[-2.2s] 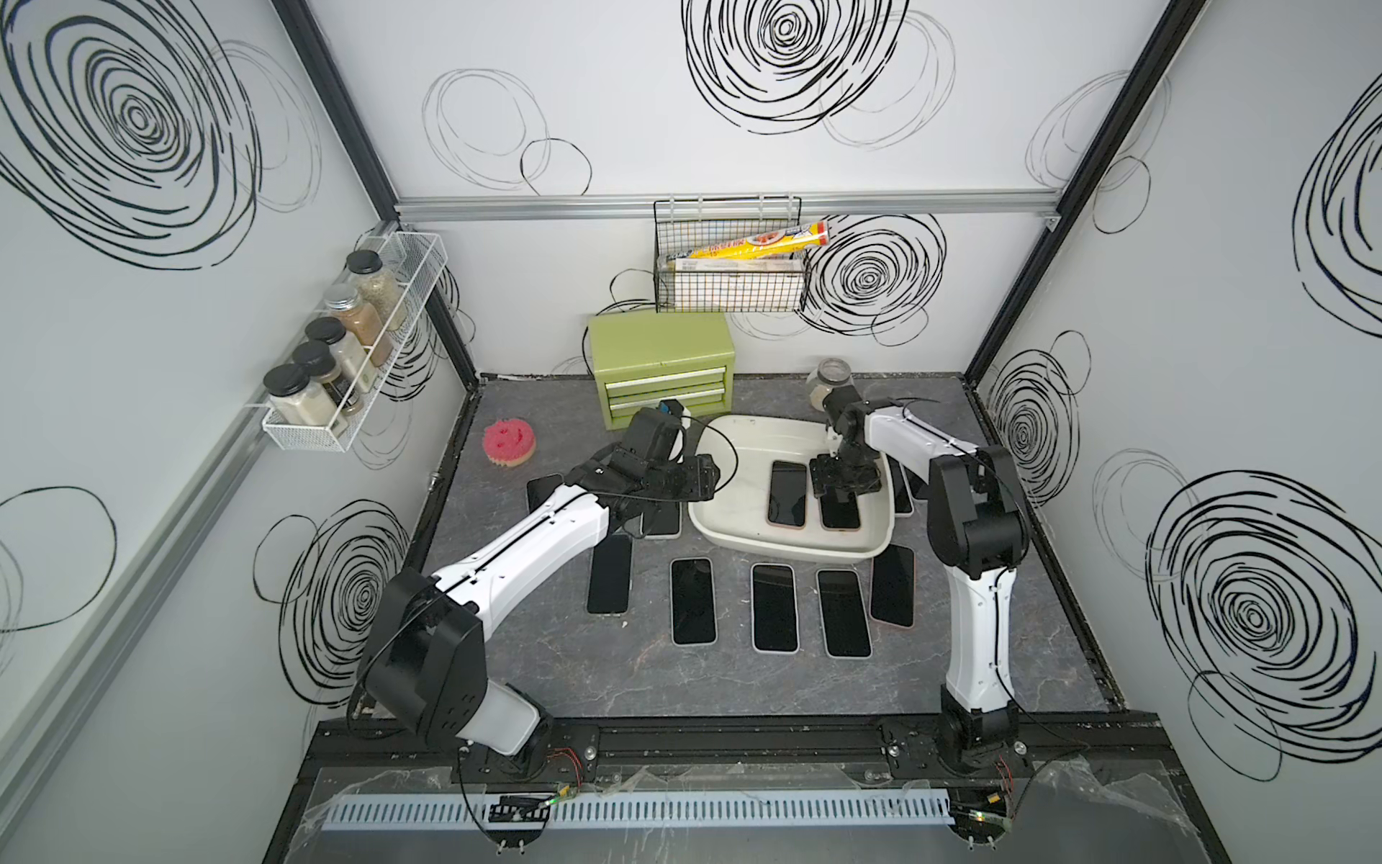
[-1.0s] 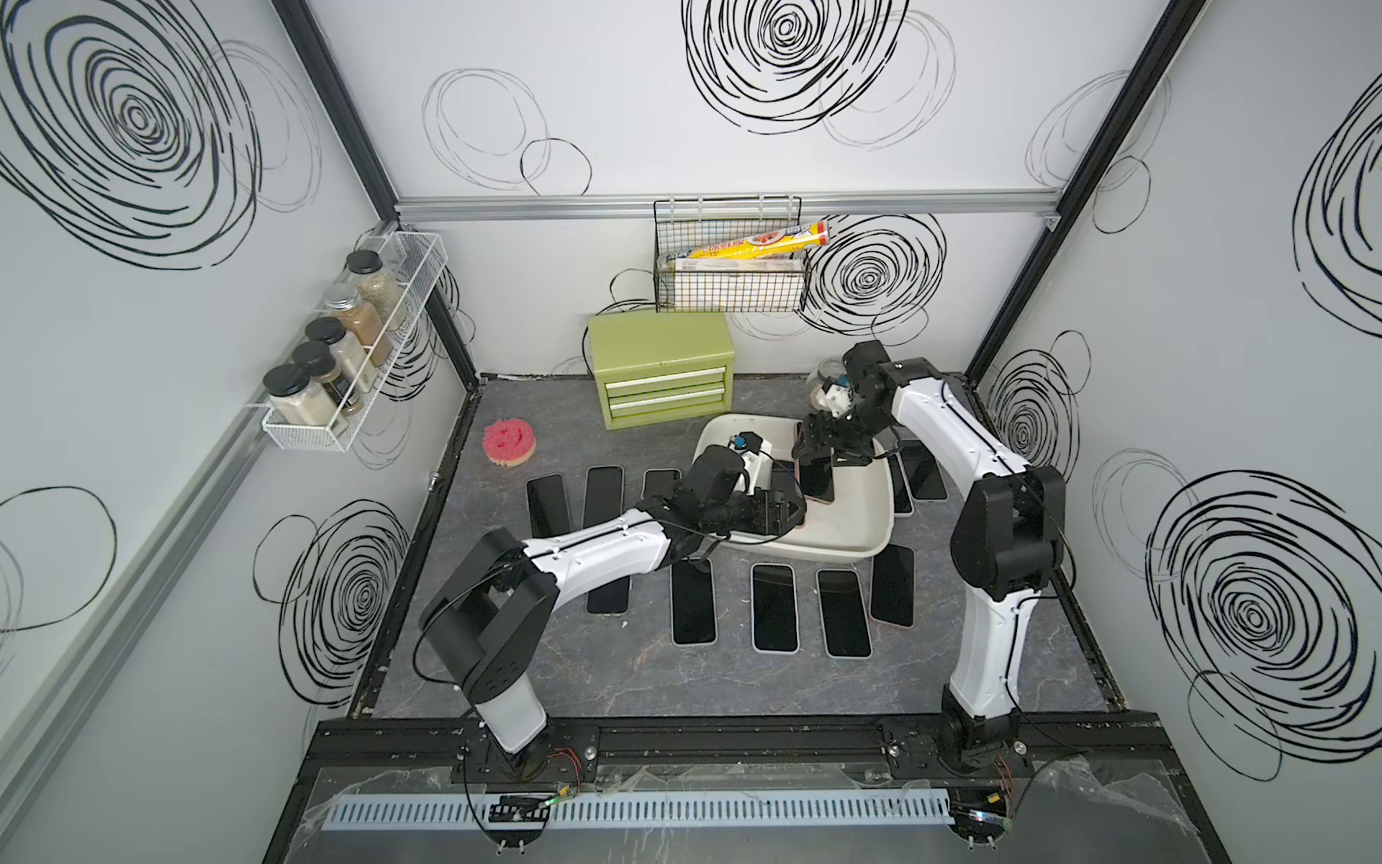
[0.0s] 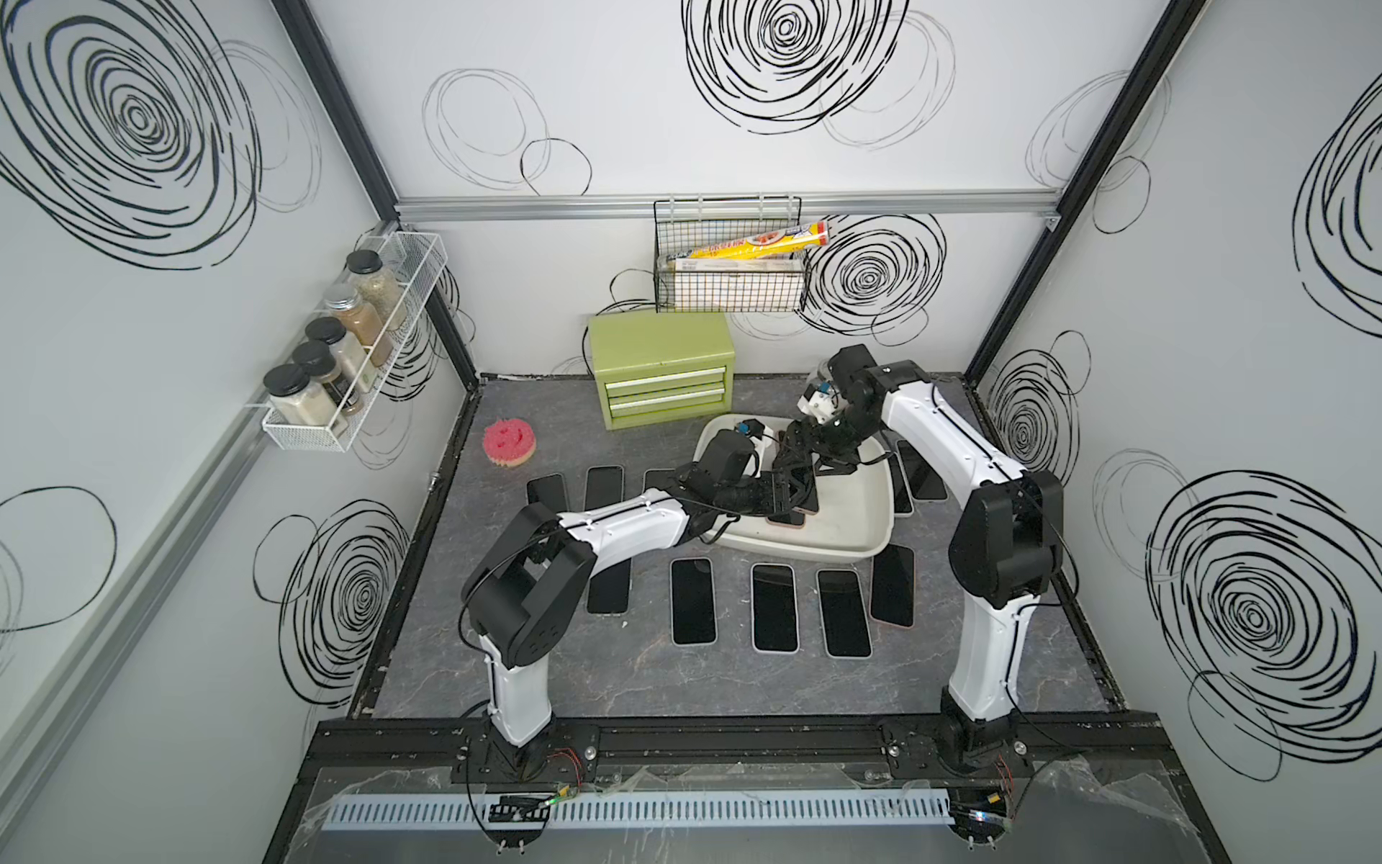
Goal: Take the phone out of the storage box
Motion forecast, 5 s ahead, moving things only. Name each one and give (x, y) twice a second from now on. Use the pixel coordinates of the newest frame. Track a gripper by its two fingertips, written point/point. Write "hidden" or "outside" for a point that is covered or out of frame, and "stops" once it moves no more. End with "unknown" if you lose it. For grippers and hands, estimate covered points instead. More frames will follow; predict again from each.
black phone with pink case: (788, 477) (787, 477) (782, 476) (758, 474) (702, 470) (625, 494) (586, 530) (570, 560) (568, 572) stops
robot's left gripper: (780, 491)/(804, 490) (788, 488)/(794, 487) (783, 490)/(789, 489) (768, 492)/(774, 491) (705, 485)/(711, 484) (617, 506)/(624, 504) (573, 553)/(581, 550) (560, 571)/(568, 568) (563, 581)/(570, 578) (565, 586)/(573, 584) (561, 596)/(579, 590)
robot's right gripper: (777, 464)/(809, 473) (774, 466)/(806, 475) (770, 467)/(802, 476) (759, 435)/(793, 451) (783, 421)/(817, 439) (786, 421)/(820, 438) (783, 442)/(815, 460) (781, 456)/(811, 474) stops

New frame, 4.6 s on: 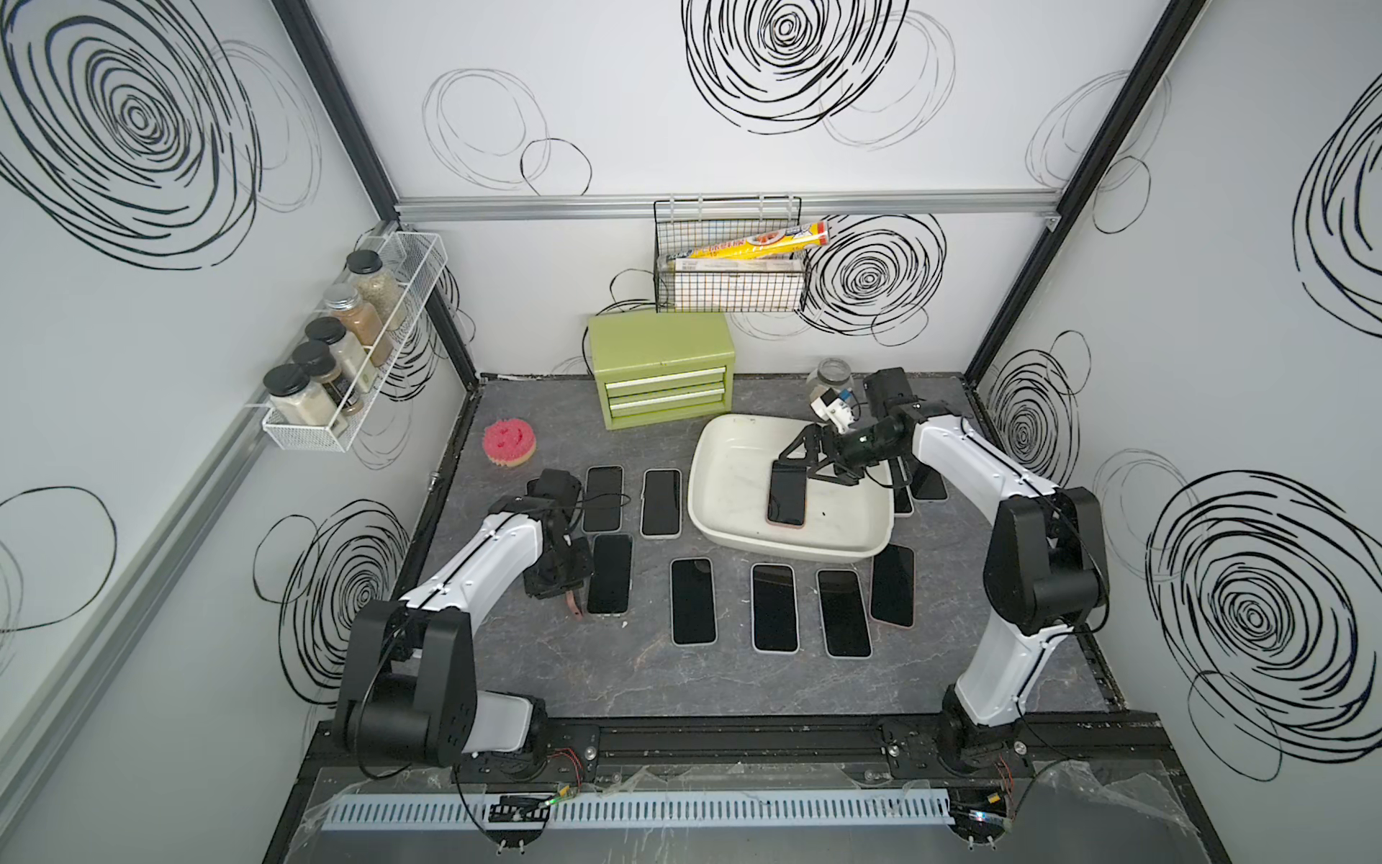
robot's left gripper: (567, 589)/(575, 587) (556, 600)/(581, 591) (531, 616)/(583, 596) (531, 583)/(584, 559) (638, 524)/(691, 510) (694, 479)/(745, 470) (759, 468)/(811, 470) (761, 498)/(811, 503) stops
robot's right gripper: (780, 459)/(807, 474) (780, 459)/(807, 474) (780, 459)/(807, 474) (782, 460)/(809, 475) (791, 463)/(837, 467) (790, 450)/(839, 455) (869, 420)/(922, 438) (870, 440)/(921, 458) (866, 447)/(917, 463) (862, 450)/(911, 467) (857, 450)/(906, 466)

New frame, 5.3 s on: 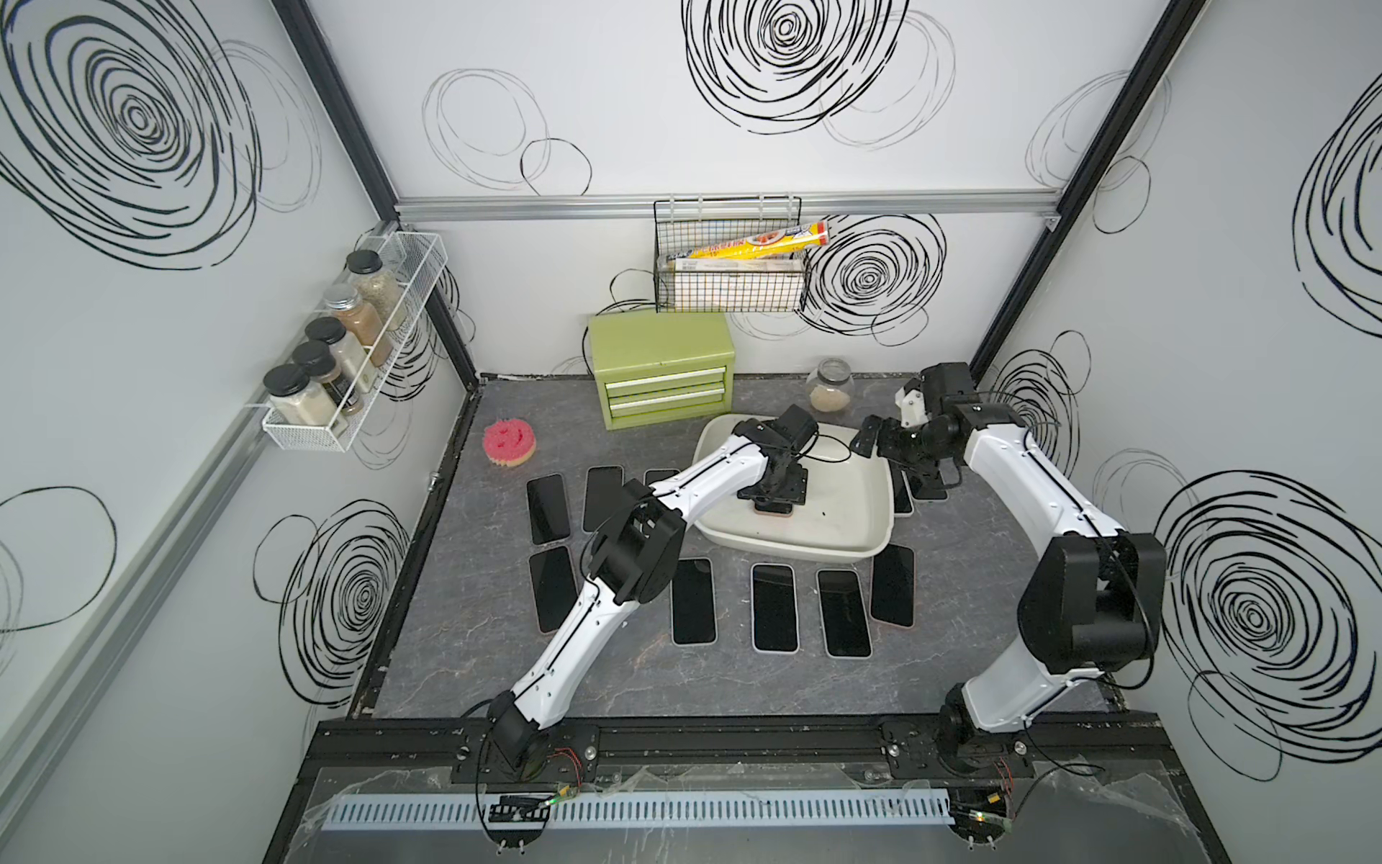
black phone with pink case: (777, 482) (777, 468) (781, 467) (791, 469) (802, 470) (854, 462) (929, 495) (961, 560) (941, 568) (941, 583) (937, 587)
robot's left gripper: (758, 492)/(797, 496) (757, 479)/(798, 480) (763, 478)/(804, 479) (773, 483)/(814, 485) (778, 484)/(819, 483) (727, 432)/(775, 418) (685, 462)/(734, 448) (670, 495)/(717, 487) (668, 520)/(711, 515) stops
robot's right gripper: (852, 447)/(898, 465) (817, 449)/(844, 477) (804, 440)/(821, 468) (790, 455)/(803, 475) (791, 457)/(793, 460) (846, 449)/(849, 452) (943, 462)/(946, 465) (960, 539)/(966, 542) (932, 552)/(938, 553) (938, 573)/(944, 574) (933, 570)/(939, 571)

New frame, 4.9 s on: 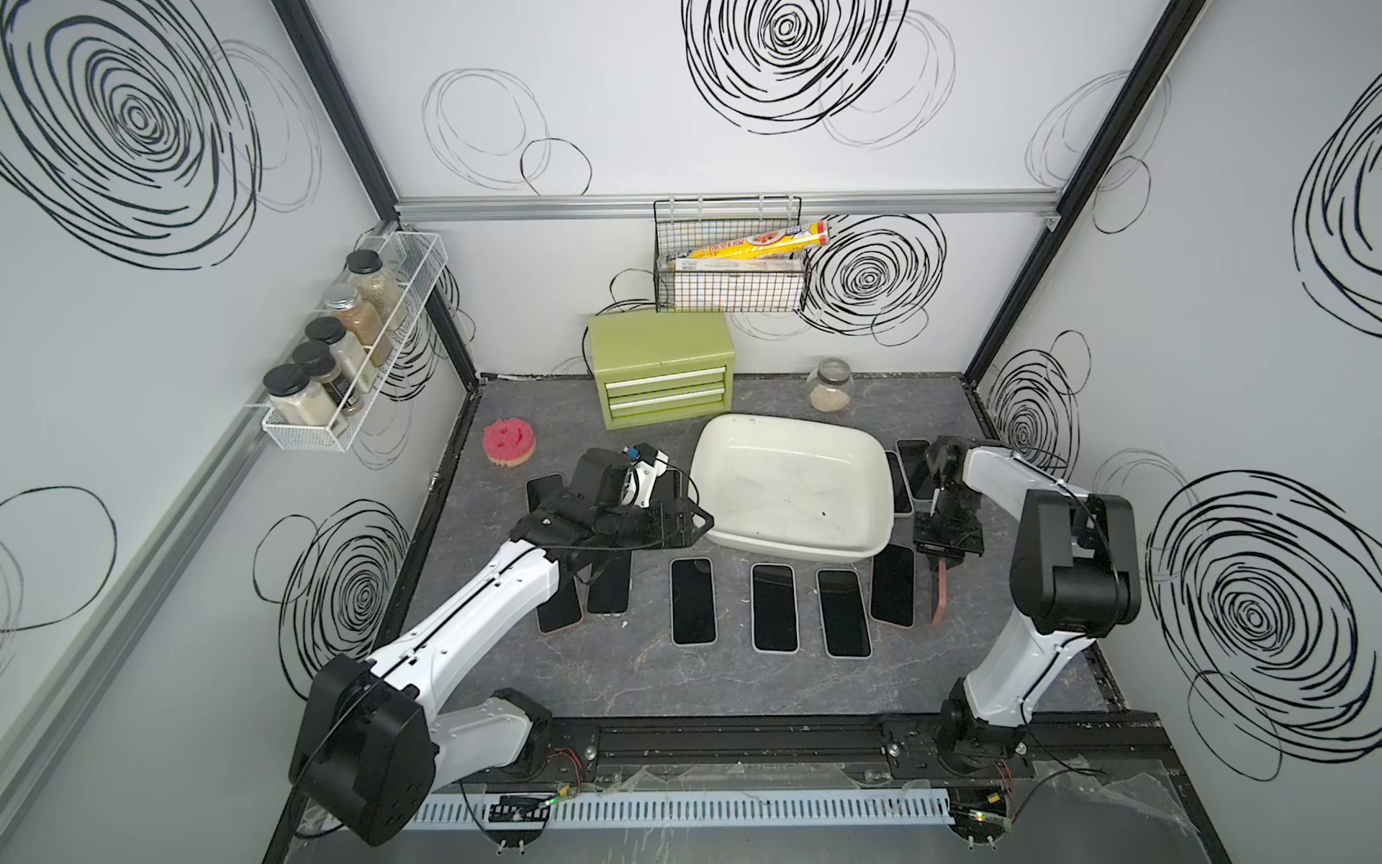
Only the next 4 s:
robot's left gripper: (670, 527)/(712, 522) (672, 531)/(714, 526) (673, 531)/(714, 526) (673, 531)/(715, 526) (675, 516)/(714, 510) (575, 427)/(620, 406) (468, 506)/(520, 476) (496, 521)/(548, 500) (509, 498)/(562, 483)
robot's right gripper: (934, 569)/(939, 571) (924, 572)/(948, 577) (933, 570)/(961, 576) (949, 570)/(978, 578) (954, 476)/(992, 489) (928, 410)/(978, 418) (928, 458)/(989, 465) (922, 495)/(980, 505) (904, 493)/(959, 500)

